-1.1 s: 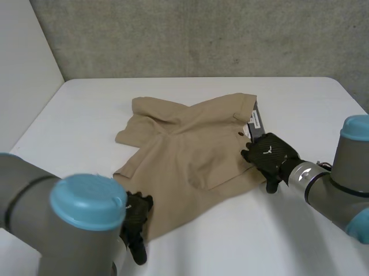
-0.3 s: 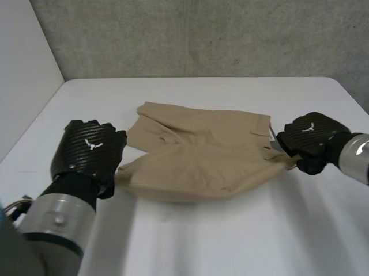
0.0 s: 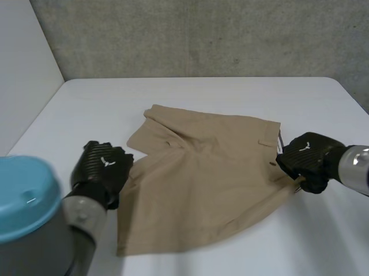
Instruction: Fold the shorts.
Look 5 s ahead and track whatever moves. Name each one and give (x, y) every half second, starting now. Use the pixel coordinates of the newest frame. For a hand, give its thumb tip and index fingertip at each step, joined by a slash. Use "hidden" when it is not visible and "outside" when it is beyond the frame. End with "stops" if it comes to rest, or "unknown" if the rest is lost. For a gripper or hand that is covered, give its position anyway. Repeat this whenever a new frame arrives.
khaki shorts: (199, 177) (202, 171) (202, 171) (194, 137) (188, 120) (189, 112) (179, 70) (187, 153) (197, 177) (200, 169) (198, 158)
left black robot hand: (117, 200)/(130, 168) (129, 239)/(144, 185) (137, 252)/(148, 210) (112, 160)/(119, 128) (86, 77)/(91, 45) (123, 120)/(131, 92) (114, 126)/(120, 97) (110, 206)/(127, 170) (119, 212)/(137, 177) (130, 167)/(141, 129) (135, 143)/(140, 95)
right black robot hand: (303, 186)/(286, 170) (285, 175)/(276, 163) (285, 175)/(276, 163) (305, 125)/(295, 107) (315, 81)/(306, 62) (286, 120)/(280, 107) (262, 115)/(254, 100) (277, 175)/(265, 161) (289, 197)/(275, 183) (285, 179)/(273, 155) (277, 169)/(266, 129)

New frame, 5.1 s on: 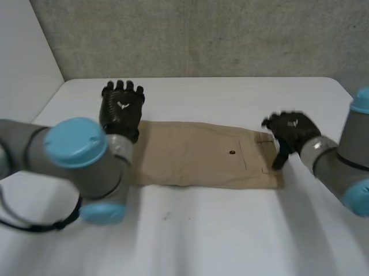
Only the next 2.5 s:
khaki shorts: (198, 155) (203, 156) (223, 161) (220, 163) (216, 167) (211, 171)
left black robot hand: (136, 138)/(140, 88) (138, 174)/(136, 117) (134, 174)/(132, 117) (136, 173)/(134, 116) (157, 181)/(156, 128) (177, 190)/(178, 140)
right black robot hand: (276, 167)/(264, 124) (281, 178)/(273, 157) (302, 160)/(289, 143) (234, 152)/(211, 131) (236, 165)/(217, 135) (237, 177)/(223, 139)

